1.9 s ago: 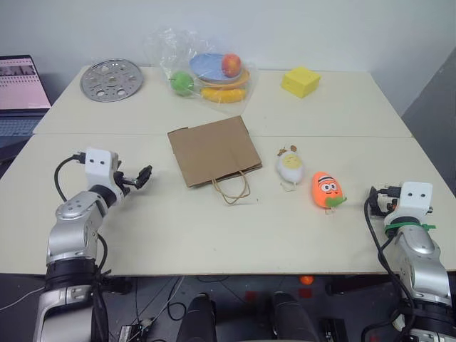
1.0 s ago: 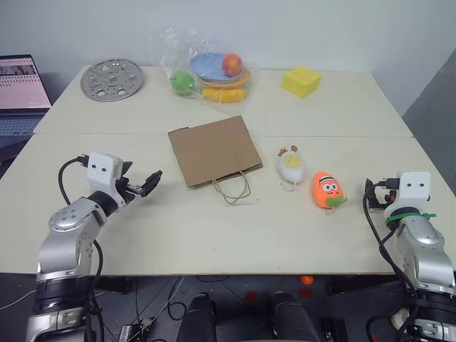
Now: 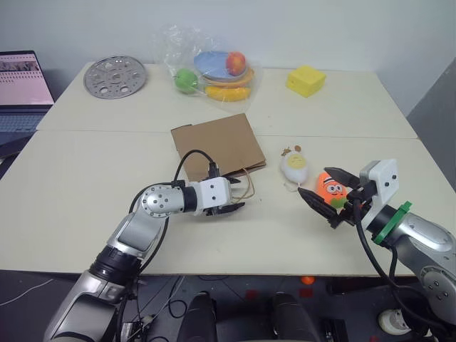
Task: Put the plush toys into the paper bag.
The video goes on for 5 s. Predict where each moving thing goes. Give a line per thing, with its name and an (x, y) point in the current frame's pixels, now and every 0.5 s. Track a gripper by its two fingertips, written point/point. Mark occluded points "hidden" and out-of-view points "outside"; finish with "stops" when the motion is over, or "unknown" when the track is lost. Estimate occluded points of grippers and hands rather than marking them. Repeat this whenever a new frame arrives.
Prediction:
brown paper bag: (216, 150) (216, 150) (217, 153) (214, 160) (204, 156) stops
white and yellow plush toy: (291, 166) (291, 166) (291, 166) (291, 166) (291, 166) (291, 166) (291, 166) (291, 166) (283, 151) (250, 167) (226, 172)
left gripper: (241, 180)/(245, 204) (248, 188)/(251, 192) (224, 149)/(227, 152) (223, 133)/(225, 136) (194, 67)/(196, 70) (205, 95)/(208, 98) (207, 108)/(210, 111) (207, 108)/(209, 111) (208, 109)/(210, 112) (213, 111)/(215, 114) (220, 110)/(222, 114)
right gripper: (297, 188)/(323, 168) (294, 190)/(321, 170) (262, 178)/(271, 170) (225, 178)/(231, 173) (216, 182)/(220, 179) (215, 158)/(221, 153) (267, 157)/(292, 146) (284, 167)/(301, 160) (283, 156)/(293, 149) (251, 172)/(260, 164) (226, 177)/(234, 168)

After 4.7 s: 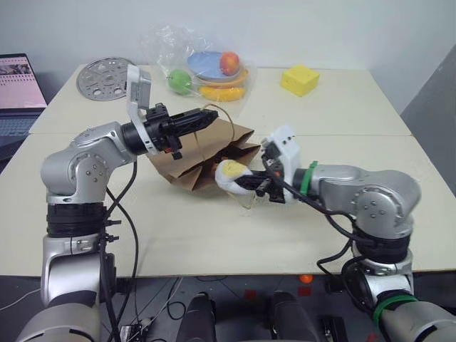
brown paper bag: (204, 154) (203, 158) (202, 161) (202, 161) (202, 161) (202, 161) (199, 161) (195, 162) (191, 165) stops
white and yellow plush toy: (233, 175) (222, 171) (214, 167) (218, 167) (218, 167) (218, 167) (212, 166) (205, 163) (199, 165) stops
orange carrot plush toy: (328, 191) (328, 191) (328, 191) (328, 191) (328, 191) (328, 190) (285, 171) (247, 161) (216, 154) (218, 159) (221, 163)
left gripper: (217, 111)/(219, 114) (222, 110)/(224, 113) (226, 109)/(228, 112) (223, 108)/(225, 112) (220, 110)/(222, 113) (219, 109)/(222, 112) (221, 110)/(223, 113) (224, 111)/(226, 114) stops
right gripper: (234, 181)/(242, 172) (221, 175)/(229, 166) (215, 169)/(227, 157) (252, 168)/(278, 153) (318, 192)/(342, 183) (325, 192)/(336, 187) (285, 171)/(293, 166) (245, 157)/(253, 152) (214, 150)/(226, 138) (221, 159)/(237, 145) (228, 168)/(249, 151)

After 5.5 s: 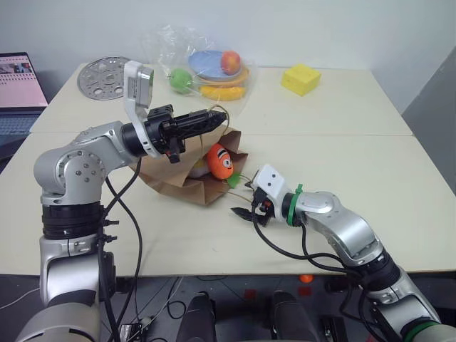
brown paper bag: (191, 165) (191, 162) (222, 178) (210, 179) (203, 178) (201, 179) (207, 177) (209, 172) (210, 172) (212, 172) (212, 166)
orange carrot plush toy: (221, 163) (222, 161) (228, 152) hidden hidden (212, 161) (217, 159) (219, 155) (219, 155) (219, 155) (217, 149)
left gripper: (225, 113)/(227, 116) (223, 113)/(224, 116) (201, 86)/(203, 90) (207, 92)/(209, 95) (203, 100)/(207, 106) (165, 138)/(179, 155) (158, 186)/(183, 211) (167, 180)/(198, 199) (162, 177)/(195, 196) (162, 175)/(192, 190) (171, 172)/(184, 178)
right gripper: (231, 208)/(244, 184) (246, 183)/(249, 181) (243, 119)/(249, 114) (221, 130)/(226, 125) (207, 142)/(212, 132) (213, 170)/(220, 135) (240, 181)/(243, 136) (244, 175)/(247, 129) (245, 170)/(251, 125) (249, 168)/(256, 124) (252, 163)/(260, 119)

